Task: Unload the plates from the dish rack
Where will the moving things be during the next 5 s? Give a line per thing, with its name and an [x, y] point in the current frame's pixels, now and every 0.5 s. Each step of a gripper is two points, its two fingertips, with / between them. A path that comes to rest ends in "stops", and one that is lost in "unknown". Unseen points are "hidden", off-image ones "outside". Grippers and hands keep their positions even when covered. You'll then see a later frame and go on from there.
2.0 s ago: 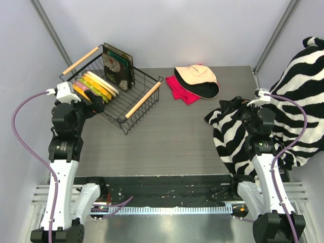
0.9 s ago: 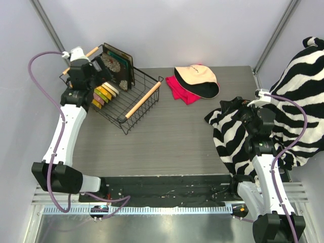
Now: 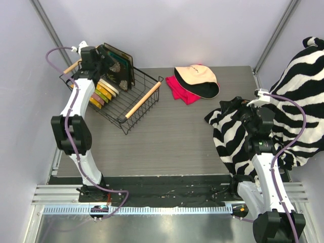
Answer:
black square plate with white flowers: [115, 71] [115, 71] [115, 71] [115, 71] [111, 72] [112, 73] [111, 71] [112, 64] [118, 56] [152, 59] [174, 68]
robot's left gripper: [104, 69]/[114, 60] [112, 65]/[121, 59] [114, 65]/[121, 59] [116, 63]/[119, 60] [116, 65]/[116, 64] [117, 69]/[117, 69] [115, 66]/[115, 65] [115, 60]/[115, 60] [118, 53]/[118, 53] [156, 64]/[156, 64] [175, 77]/[175, 77]
robot's right gripper: [222, 101]/[236, 104] [221, 101]/[236, 104] [221, 102]/[235, 104] [220, 102]/[235, 104] [220, 102]/[234, 104] [220, 102]/[234, 105] [220, 103]/[234, 105] [220, 103]/[234, 105] [221, 102]/[235, 105] [219, 100]/[231, 104] [218, 92]/[229, 97]

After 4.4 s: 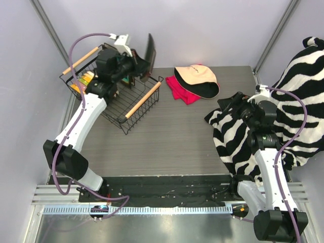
black square plate with white flowers: [148, 58] [170, 66] [190, 82] [197, 90] [194, 96] [189, 103] [187, 108] [183, 115] [177, 123] [176, 119] [175, 118]
robot's left gripper: [149, 62]/[149, 62] [171, 73]/[171, 73] [189, 94]/[189, 94] [190, 105]/[190, 106] [192, 111]/[192, 111] [189, 118]/[189, 118] [186, 118]/[190, 127] [164, 100]/[179, 112] [120, 94]/[134, 90] [112, 96]/[127, 92] [111, 96]/[126, 92]
robot's right gripper: [219, 100]/[232, 104] [218, 96]/[229, 100] [218, 79]/[225, 85] [214, 83]/[219, 92] [205, 93]/[211, 102] [200, 108]/[202, 111] [199, 117]/[200, 118] [197, 124]/[198, 125] [188, 129]/[188, 130] [185, 127]/[186, 128] [184, 123]/[186, 127]

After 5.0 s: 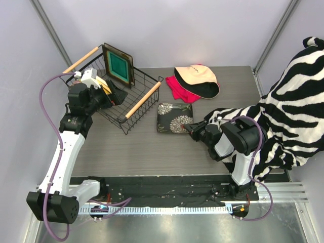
black square plate with white flowers: [175, 118] [178, 120] stops
robot's left gripper: [111, 96]/[126, 92] [111, 96]/[126, 92] [110, 95]/[126, 92] [110, 96]/[125, 92] [109, 97]/[125, 93] [109, 97]/[125, 94] [107, 97]/[123, 92] [111, 76]/[124, 68] [116, 65]/[125, 56] [116, 64]/[124, 56] [115, 63]/[123, 54]
robot's right gripper: [184, 125]/[185, 127] [186, 120]/[189, 128] [190, 122]/[196, 131] [192, 124]/[202, 132] [194, 127]/[201, 131] [191, 127]/[197, 131] [196, 120]/[206, 125] [209, 87]/[221, 92] [213, 87]/[226, 91] [210, 88]/[223, 93] [209, 88]/[222, 92]

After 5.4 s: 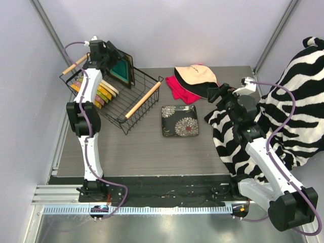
teal square plate with brown rim: [118, 67] [116, 68] [113, 71] [110, 73] [107, 73] [101, 64] [111, 61] [129, 77] [156, 93] [179, 105] [170, 123]
robot's left gripper: [116, 63]/[123, 55] [112, 65]/[117, 59] [109, 73]/[113, 68] [114, 70]/[114, 70] [112, 72]/[113, 71] [106, 66]/[107, 66] [108, 63]/[109, 62] [130, 95]/[131, 95] [146, 104]/[147, 104] [169, 115]/[169, 116] [167, 133]/[168, 134]
robot's right gripper: [209, 89]/[222, 93] [209, 89]/[221, 93] [208, 89]/[221, 93] [208, 89]/[220, 93] [207, 89]/[219, 93] [206, 90]/[219, 93] [205, 91]/[217, 94] [196, 92]/[206, 94] [192, 90]/[202, 93] [208, 82]/[216, 87] [206, 99]/[215, 108]

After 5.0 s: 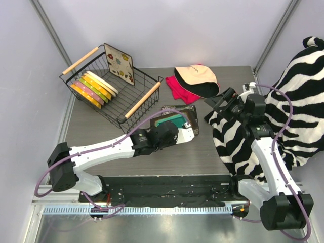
teal square plate with brown rim: [170, 124] [173, 124] [172, 124] [174, 126] [180, 124] [182, 121] [180, 119] stops
robot's left gripper: [168, 134]/[168, 135] [170, 134]/[170, 135] [169, 136]/[169, 137] [168, 135]/[169, 139] [167, 122]/[174, 139] [131, 94]/[149, 101] [126, 98]/[142, 102] [126, 99]/[143, 103] stops
robot's right gripper: [205, 100]/[214, 108] [185, 119]/[195, 125] [185, 126]/[190, 129] [187, 128]/[188, 128] [193, 125]/[194, 125] [195, 126]/[196, 127] [192, 122]/[193, 123] [191, 120]/[194, 121] [191, 121]/[198, 124] [195, 122]/[201, 124] [198, 121]/[199, 122]

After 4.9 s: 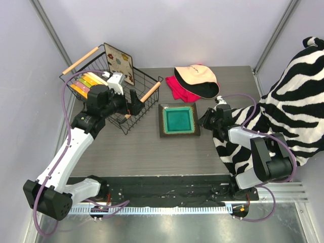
cream square plate with colorful flowers: [119, 64] [119, 64] [119, 64] [119, 64] [119, 64] [119, 64] [119, 64] [117, 66] [114, 70] stops
robot's left gripper: [128, 101]/[144, 104] [128, 101]/[144, 104] [128, 101]/[144, 104] [116, 90]/[134, 88] [110, 70]/[126, 62] [116, 60]/[128, 51] [120, 62]/[130, 53] [121, 60]/[126, 55] [115, 74]/[119, 70] [115, 71]/[115, 70] [115, 75]/[116, 74]
robot's right gripper: [198, 122]/[199, 122] [199, 121]/[200, 121] [200, 121]/[202, 122] [199, 115]/[210, 118] [203, 88]/[214, 91] [201, 91]/[212, 93] [200, 92]/[210, 94] [199, 92]/[210, 94] stops

